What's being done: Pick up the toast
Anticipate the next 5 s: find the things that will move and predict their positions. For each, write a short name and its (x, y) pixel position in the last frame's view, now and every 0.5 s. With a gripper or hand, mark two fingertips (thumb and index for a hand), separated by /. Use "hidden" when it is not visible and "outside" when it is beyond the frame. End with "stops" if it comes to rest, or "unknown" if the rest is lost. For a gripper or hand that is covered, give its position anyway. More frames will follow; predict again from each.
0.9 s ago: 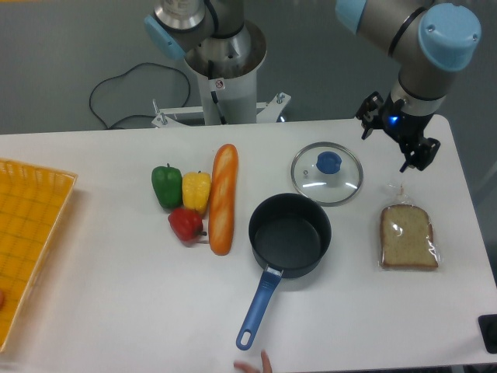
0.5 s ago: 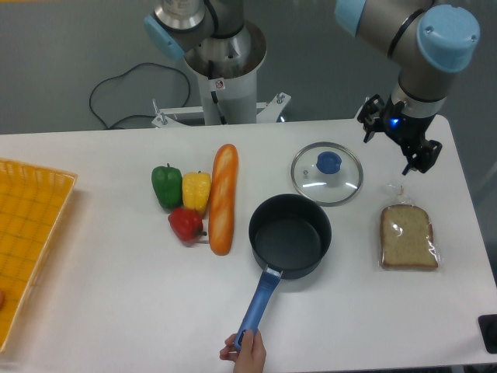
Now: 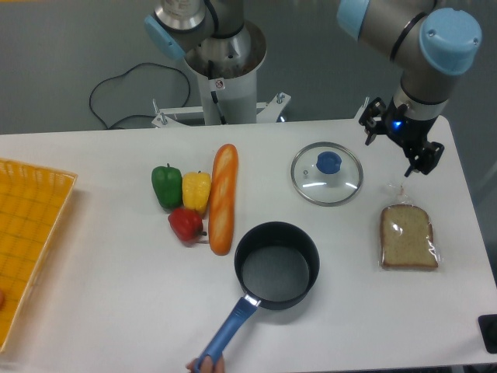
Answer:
dark saucepan with blue handle: (269, 277) (262, 275) (246, 275) (231, 275) stops
human hand: (207, 358)/(192, 362) (169, 323)/(155, 322) (148, 319)/(135, 320) (132, 321)/(117, 318) outside outside outside outside outside outside outside
gripper: (406, 171)/(370, 142) (430, 173)/(390, 150) (444, 166)/(402, 152) (440, 173)/(398, 165) (433, 181)/(393, 177) (426, 186)/(387, 183) (421, 190)/(383, 186) (418, 189)/(381, 185) (413, 190)/(382, 187) (406, 191)/(387, 189) (404, 190)/(390, 189)

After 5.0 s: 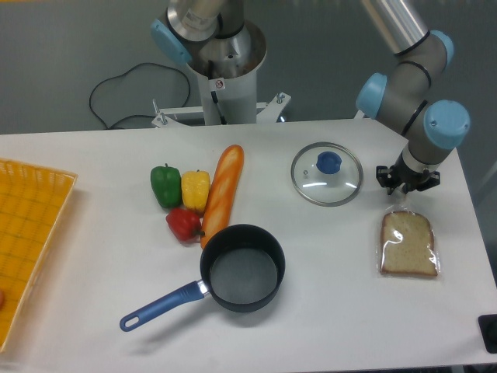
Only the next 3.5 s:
toast slice in clear plastic bag: (408, 242) (407, 246) (406, 248) (405, 254) (383, 256) (351, 238) (322, 222) (305, 203)
gripper: (404, 190)/(390, 189) (404, 190)/(393, 189) (399, 190)/(399, 190) (407, 193)/(407, 193) (409, 198)/(409, 198) (384, 191)/(384, 191) (357, 190)/(357, 190) (347, 176)/(347, 176)

